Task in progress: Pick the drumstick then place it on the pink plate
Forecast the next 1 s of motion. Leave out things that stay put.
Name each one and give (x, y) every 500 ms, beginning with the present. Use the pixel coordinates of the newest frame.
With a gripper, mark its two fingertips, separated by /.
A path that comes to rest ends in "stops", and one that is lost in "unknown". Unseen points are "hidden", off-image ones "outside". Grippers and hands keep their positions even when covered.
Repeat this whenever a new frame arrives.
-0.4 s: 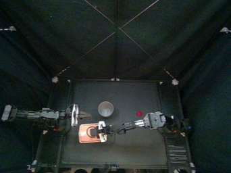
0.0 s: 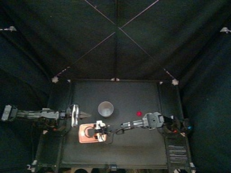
right gripper: (91, 131)/(91, 136) (92, 128)/(92, 137) (101, 125)/(101, 135)

